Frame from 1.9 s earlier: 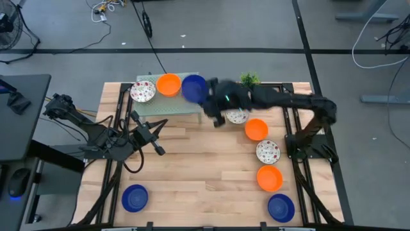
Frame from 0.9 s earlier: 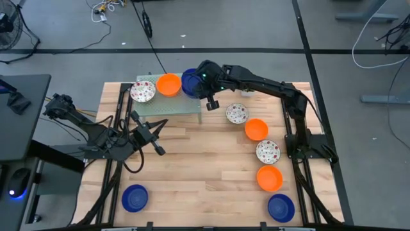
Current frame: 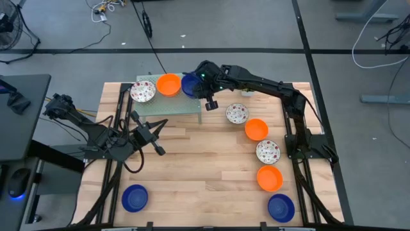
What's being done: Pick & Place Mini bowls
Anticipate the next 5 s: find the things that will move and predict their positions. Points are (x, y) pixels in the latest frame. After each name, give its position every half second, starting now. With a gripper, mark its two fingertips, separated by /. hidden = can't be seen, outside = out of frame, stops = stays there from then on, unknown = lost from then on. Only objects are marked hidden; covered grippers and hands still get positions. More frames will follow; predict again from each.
robot's right gripper: (198, 94)/(197, 93) (195, 96)/(195, 93) (195, 93)/(195, 92) (193, 96)/(193, 96) (205, 90)/(205, 89) (208, 89)/(208, 89) (205, 91)/(205, 90) (208, 100)/(208, 100) (228, 142)/(228, 142) (246, 146)/(248, 140) (247, 136)/(250, 131)

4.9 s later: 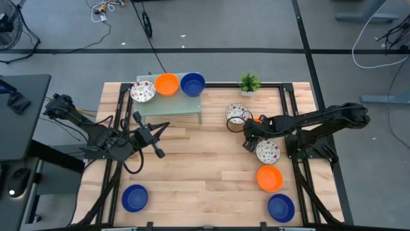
orange bowl: (256, 130) (255, 130) (241, 139) (226, 149) (218, 156) (217, 158) (215, 161) (212, 155) (196, 129) (170, 83) (169, 84)
robot's left gripper: (169, 122)/(170, 123) (169, 122)/(170, 123) (176, 130)/(176, 131) (202, 144)/(202, 148) (211, 150)/(207, 160) (211, 153)/(208, 159) (206, 162)/(206, 163) (205, 163)/(205, 163) (195, 141)/(195, 141) (176, 95)/(176, 96) (175, 86)/(175, 87)
robot's right gripper: (246, 137)/(250, 132) (245, 138)/(247, 135) (239, 152)/(239, 151) (225, 166)/(225, 165) (224, 165)/(224, 165) (224, 165)/(224, 165) (222, 164)/(222, 164) (225, 164)/(222, 159) (236, 172)/(233, 167) (236, 166)/(233, 162) (236, 166)/(233, 162)

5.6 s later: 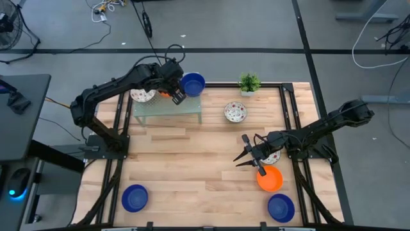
white floral bowl: (268, 152) (268, 152) (268, 152) (268, 152) (268, 152) (268, 152) (267, 152) (266, 151) (231, 159) (220, 167) (217, 167)
robot's left gripper: (175, 87)/(176, 88) (174, 86)/(178, 90) (176, 88)/(176, 88) (179, 92)/(179, 92) (200, 143)/(200, 144) (198, 149)/(198, 150) (198, 148)/(198, 148) (198, 148)/(198, 149) (202, 150)/(202, 151) (214, 163)/(211, 172) (212, 171)/(209, 178)
robot's right gripper: (236, 166)/(233, 162) (236, 166)/(233, 162) (235, 166)/(233, 161) (235, 165)/(233, 161) (239, 153)/(239, 149) (259, 163)/(261, 156) (257, 164)/(259, 158) (257, 161)/(257, 158) (234, 169)/(234, 169) (225, 178)/(225, 178) (225, 177)/(224, 177)

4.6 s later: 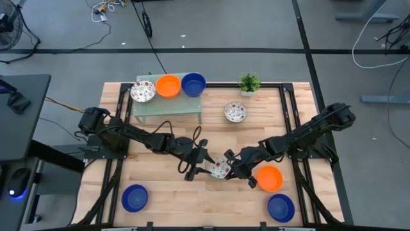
white floral bowl: (218, 168) (217, 167) (217, 166) (215, 168) (201, 156) (185, 140) (160, 111) (143, 88) (143, 86) (144, 86) (146, 88)
robot's left gripper: (215, 166)/(211, 175) (212, 172)/(208, 179) (212, 169)/(209, 175) (208, 177)/(208, 177) (207, 174)/(207, 175) (194, 160)/(194, 160) (165, 120)/(165, 121) (147, 95)/(147, 95) (149, 91)/(150, 91) (151, 89)/(152, 90) (155, 91)/(156, 92)

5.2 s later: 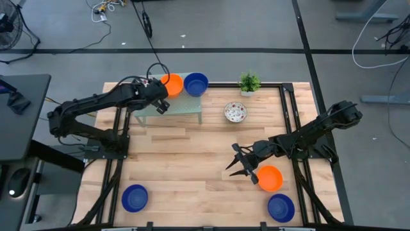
orange bowl: (270, 178) (270, 178) (270, 178) (270, 178) (270, 178) (270, 178) (270, 178) (270, 178) (270, 178) (267, 179) (241, 173)
robot's left gripper: (156, 92)/(157, 92) (155, 94)/(156, 94) (155, 94)/(157, 96) (149, 93)/(155, 98) (149, 93)/(150, 93) (155, 90)/(155, 90) (174, 129)/(174, 129) (186, 152)/(186, 153) (187, 153)/(187, 154) (187, 153)/(187, 154) (192, 155)/(192, 156)
robot's right gripper: (229, 176)/(226, 170) (229, 176)/(226, 170) (229, 176)/(226, 170) (229, 176)/(226, 170) (229, 176)/(226, 170) (226, 162)/(224, 156) (240, 134)/(242, 128) (252, 154)/(252, 149) (268, 170)/(266, 163) (261, 172)/(260, 167) (230, 164)/(230, 164)

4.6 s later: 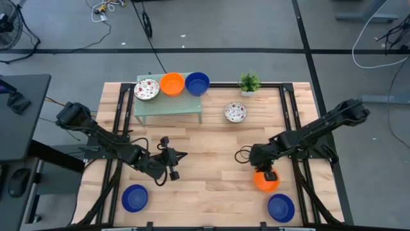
orange bowl: (266, 179) (234, 172) (210, 161) (209, 159) (207, 159) (207, 159) (207, 159) (207, 160) (207, 161) (202, 158) (194, 140)
robot's left gripper: (187, 153)/(187, 154) (194, 158)/(194, 159) (198, 163)/(197, 172) (203, 163)/(201, 171) (201, 168)/(200, 171) (200, 169)/(199, 172) (200, 164)/(197, 171) (200, 166)/(196, 170) (199, 167)/(198, 168) (198, 174)/(198, 174) (193, 156)/(193, 156)
robot's right gripper: (257, 172)/(256, 170) (225, 161)/(225, 161) (207, 148)/(207, 148) (206, 147)/(206, 146) (205, 147)/(205, 146) (204, 148)/(204, 147) (204, 148)/(204, 147) (204, 149)/(204, 149) (203, 150)/(203, 150) (198, 152)/(197, 149) (220, 158)/(218, 154)

